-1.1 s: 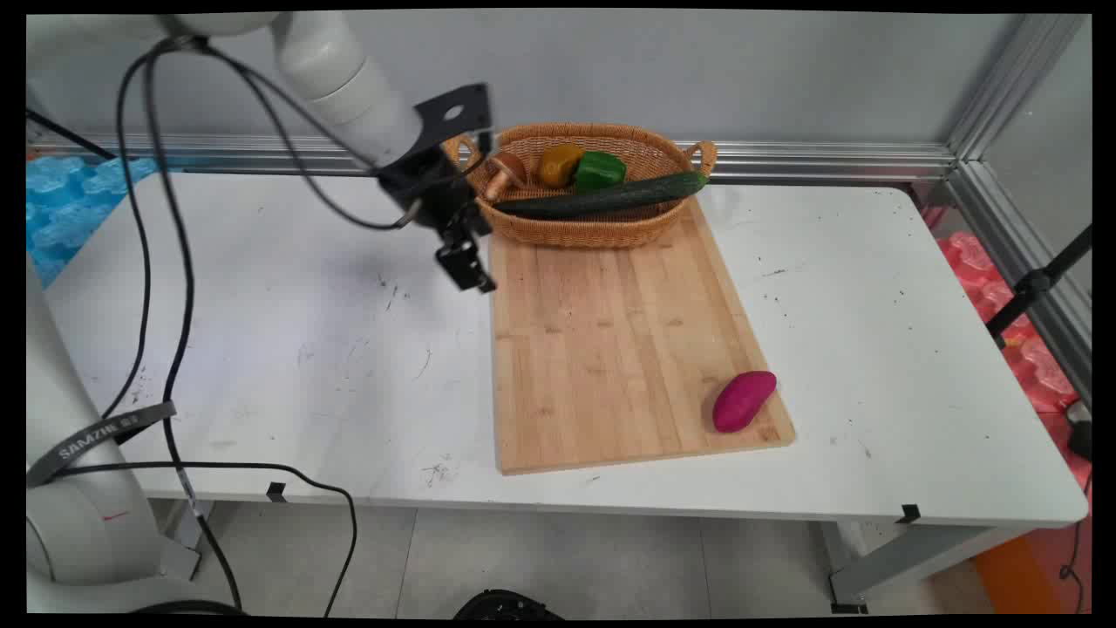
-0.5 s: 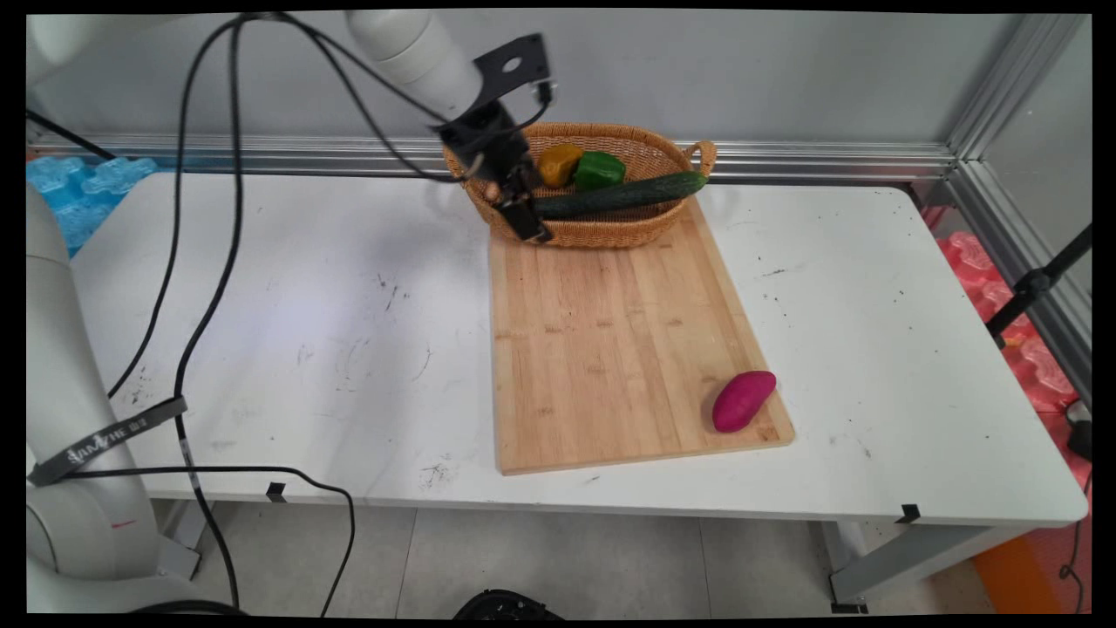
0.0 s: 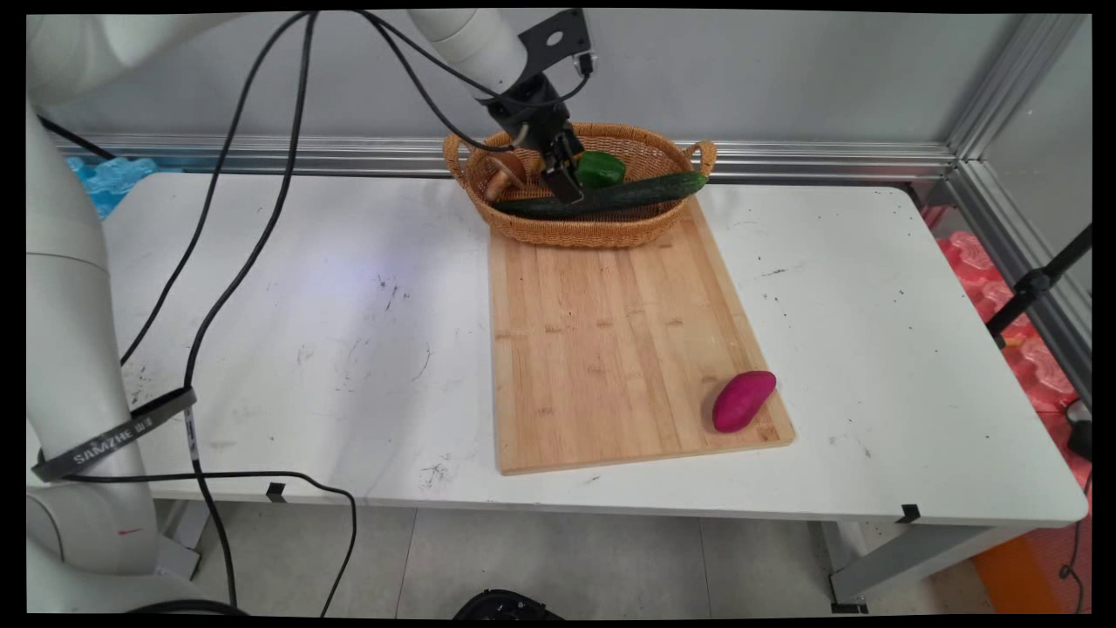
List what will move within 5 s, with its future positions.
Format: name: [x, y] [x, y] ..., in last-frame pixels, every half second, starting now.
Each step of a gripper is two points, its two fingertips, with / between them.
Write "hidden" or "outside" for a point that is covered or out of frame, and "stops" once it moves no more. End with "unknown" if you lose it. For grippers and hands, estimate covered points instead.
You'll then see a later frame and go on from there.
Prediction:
long green cucumber: [603, 199] [603, 199] [603, 199] [603, 199] [606, 197] [615, 184] [640, 161] [674, 167] [681, 209] [667, 279] [664, 330]
black robot gripper: [574, 201]/[567, 157] [583, 199]/[575, 159] [590, 213]/[582, 176] [597, 218]/[591, 187] [604, 215]/[599, 191] [613, 201]/[608, 181] [639, 179]/[632, 160] [677, 186]/[667, 165] [687, 230]/[677, 207] [673, 298]/[665, 274] [671, 350]/[662, 326]

